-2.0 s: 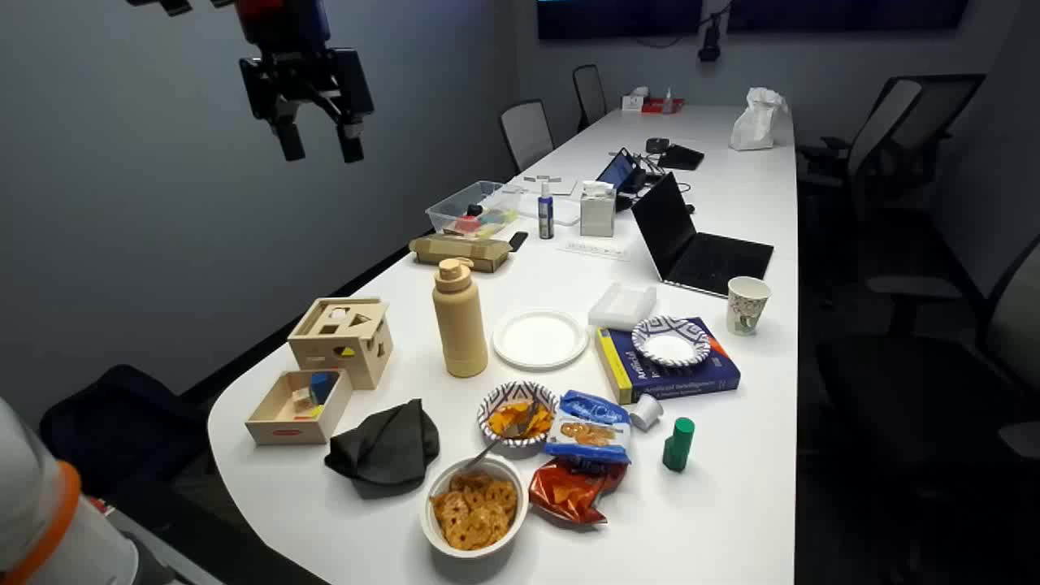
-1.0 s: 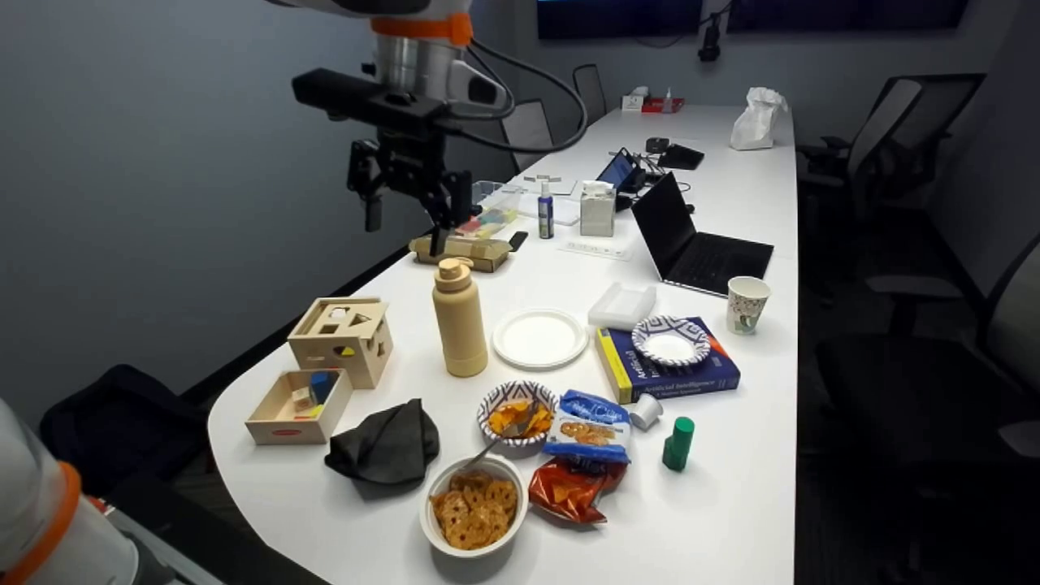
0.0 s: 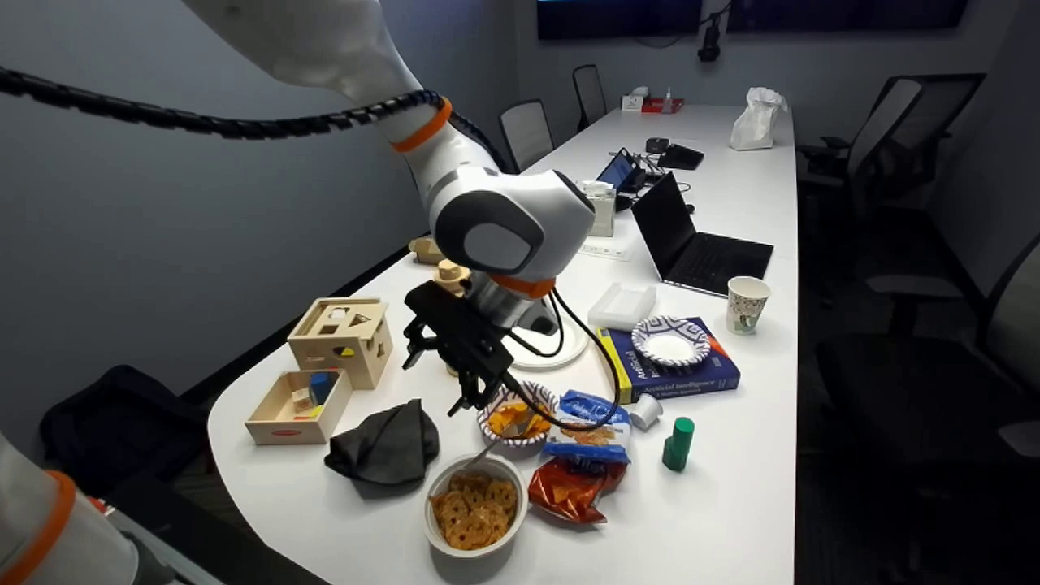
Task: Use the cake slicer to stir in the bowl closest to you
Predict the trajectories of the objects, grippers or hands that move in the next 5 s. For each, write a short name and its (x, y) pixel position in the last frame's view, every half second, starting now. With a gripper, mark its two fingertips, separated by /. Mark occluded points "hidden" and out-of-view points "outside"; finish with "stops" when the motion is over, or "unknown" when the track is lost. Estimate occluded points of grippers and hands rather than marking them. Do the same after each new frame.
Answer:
metal cake slicer: (501, 437) hidden hidden hidden hidden hidden hidden hidden hidden (444, 436) (413, 435)
gripper: (451, 413)/(409, 371) (460, 447)/(422, 404) (474, 461)/(437, 416) (474, 468)/(438, 424) (477, 485)/(443, 439) (466, 479)/(446, 452) (461, 467)/(459, 465) (461, 465)/(460, 464) (457, 457)/(456, 455) (400, 458)/(398, 456) (380, 435)/(379, 433)

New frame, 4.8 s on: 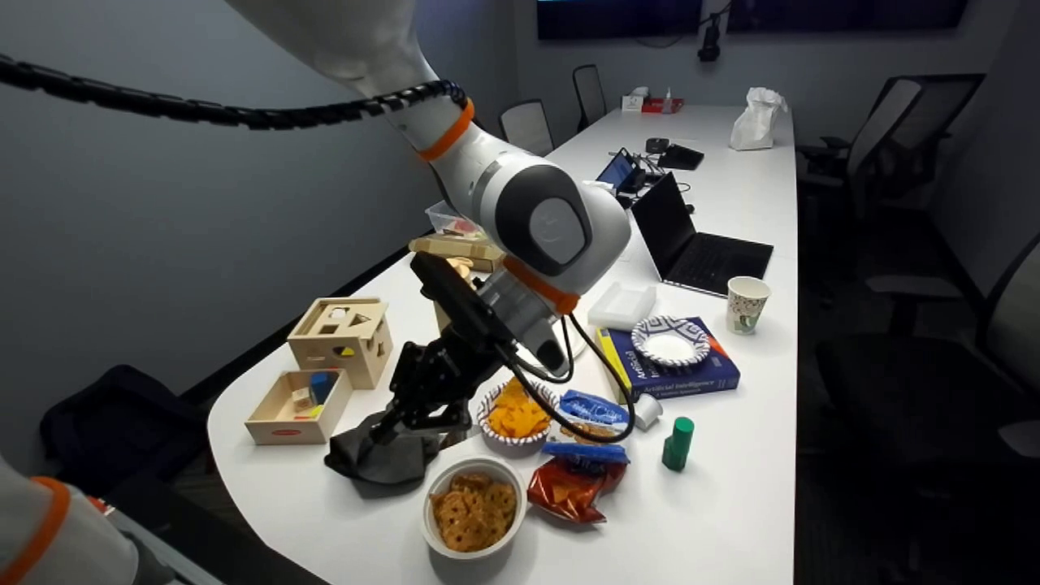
metal cake slicer: (414, 434) (410, 437) (418, 447) (428, 457) (437, 468) (445, 450) (452, 431) (449, 441) (443, 454) (437, 457) (442, 443)
white bowl of pretzels: (473, 510) (473, 510) (471, 501) (470, 492) (468, 483) (469, 481) (470, 480) stops
gripper: (379, 444)/(377, 442) (375, 436)/(374, 434) (374, 464)/(373, 463) (384, 467)/(383, 465) (397, 456)/(396, 455) (407, 454)/(406, 452) (418, 426)/(417, 425) (424, 431)/(423, 430) (414, 442)/(413, 440) (403, 438)/(402, 436) (411, 424)/(410, 423)

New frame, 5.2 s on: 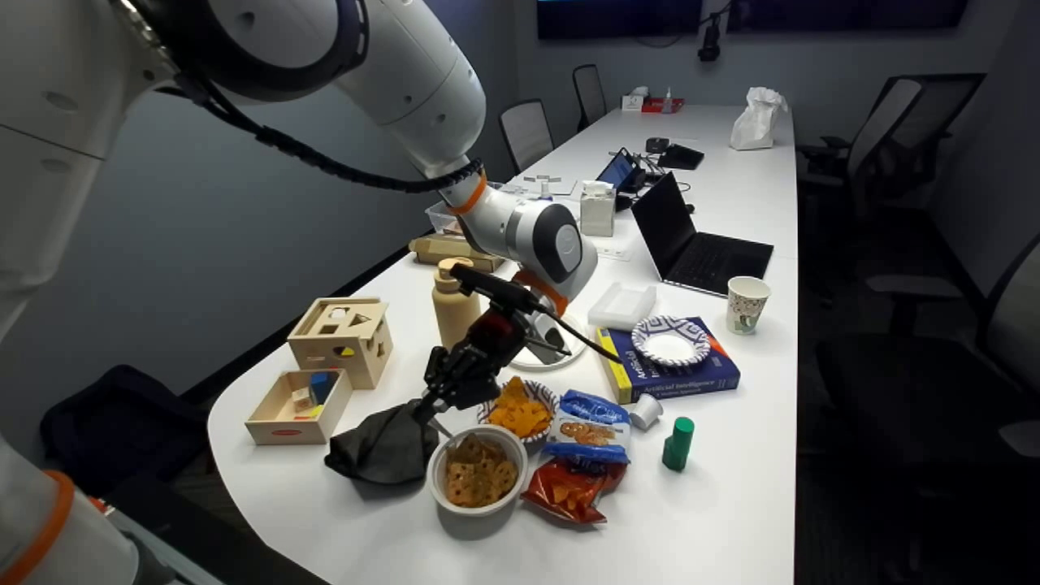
metal cake slicer: (449, 437) (450, 454) (447, 458) (446, 454) (451, 455) (444, 456) (446, 455) (452, 461) (452, 466) (462, 461) (470, 458)
white bowl of pretzels: (478, 473) (479, 473) (468, 473) (461, 465) (466, 466) (465, 465) (475, 464) (489, 471) (491, 474) (496, 463) (499, 458)
gripper: (418, 423)/(417, 421) (424, 437)/(423, 436) (421, 440)/(420, 439) (423, 437)/(422, 435) (430, 440)/(429, 439) (417, 444)/(416, 443) (424, 439)/(423, 438) (430, 444)/(428, 443) (425, 445)/(423, 444) (437, 440)/(435, 439) (448, 447)/(446, 446)

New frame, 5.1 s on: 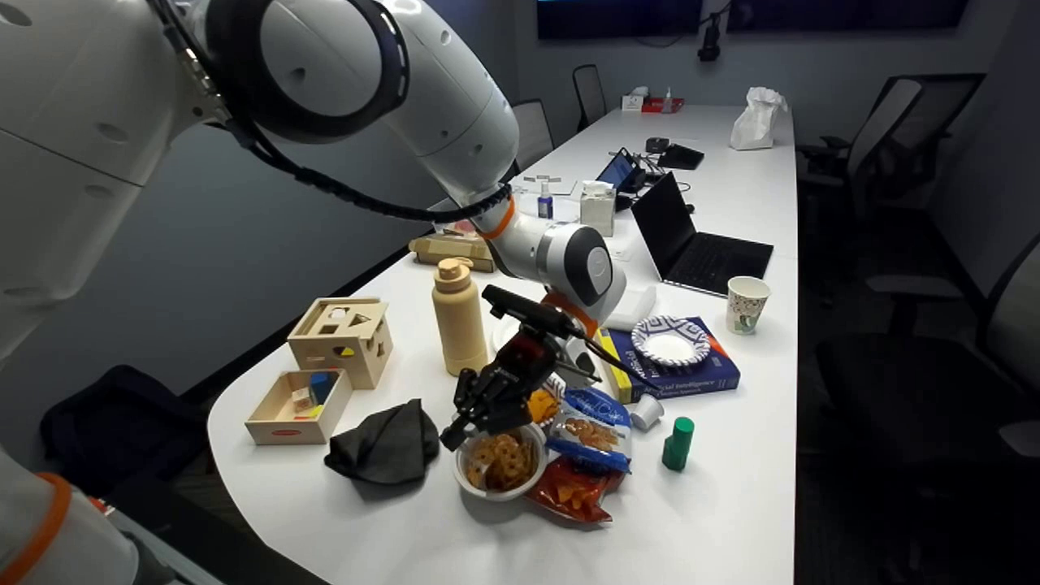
metal cake slicer: (471, 458) (484, 442) (486, 441) (478, 448) (463, 463) (465, 456) (483, 430) (494, 403) (493, 388) (497, 403) (507, 411)
white bowl of pretzels: (499, 458) (500, 458) (500, 457) (498, 457) (489, 469) (484, 476) stops
gripper: (449, 447)/(448, 446) (457, 436)/(456, 434) (457, 436)/(456, 434) (452, 442)/(451, 441) (432, 454)/(431, 452) (431, 455)/(429, 453) (451, 439)/(450, 437) (465, 405)/(464, 403) (457, 397)/(456, 395) (463, 417)/(462, 416) (470, 427)/(469, 425)

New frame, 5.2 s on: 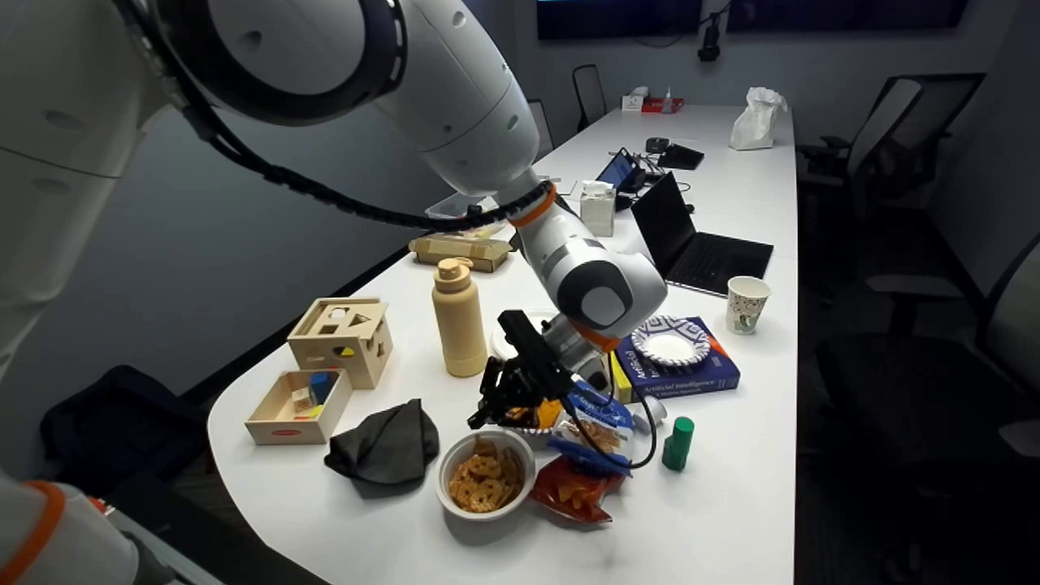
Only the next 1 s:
gripper: (474, 429)/(473, 427) (479, 437)/(471, 422) (491, 448)/(468, 405)

